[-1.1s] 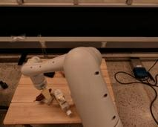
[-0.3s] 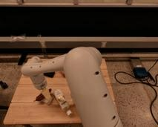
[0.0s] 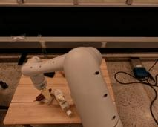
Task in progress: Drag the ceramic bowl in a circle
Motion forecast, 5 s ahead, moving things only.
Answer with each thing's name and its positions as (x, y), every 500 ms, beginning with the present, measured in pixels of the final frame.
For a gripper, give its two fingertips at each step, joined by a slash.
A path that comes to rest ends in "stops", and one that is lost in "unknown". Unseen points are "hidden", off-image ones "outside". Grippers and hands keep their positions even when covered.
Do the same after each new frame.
orange ceramic bowl: (70, 69) (70, 69) (70, 69) (70, 69) (70, 69) (70, 69) (70, 69) (71, 70) (73, 72) (72, 75) (61, 76)
black phone: (47, 73) (47, 73) (47, 73) (47, 73) (47, 73) (47, 73) (47, 73) (47, 73) (47, 73) (47, 73) (43, 72)
robot's right gripper: (49, 101)/(40, 91) (49, 101)/(40, 91) (49, 101)/(40, 91) (50, 99)/(41, 89) (60, 87)/(52, 78) (72, 80)/(65, 70) (75, 83)/(69, 72) (73, 80)/(71, 75) (76, 79)/(76, 78) (77, 82)/(77, 82) (66, 82)/(65, 82)

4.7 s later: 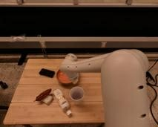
orange ceramic bowl: (68, 76) (56, 76) (60, 72) (61, 76) (63, 79) (62, 80) (59, 78) (62, 79) (64, 80) (65, 80) (61, 81)
black phone: (47, 73) (41, 72) stops
robot's right gripper: (74, 83)/(73, 82) (62, 81)/(62, 81) (66, 78)/(65, 77) (74, 80)/(73, 79) (73, 88)/(72, 87) (66, 88)/(65, 87) (65, 83)/(65, 82) (73, 83)/(72, 82) (77, 87)/(76, 86) (69, 88)/(68, 87) (65, 88)/(62, 84)

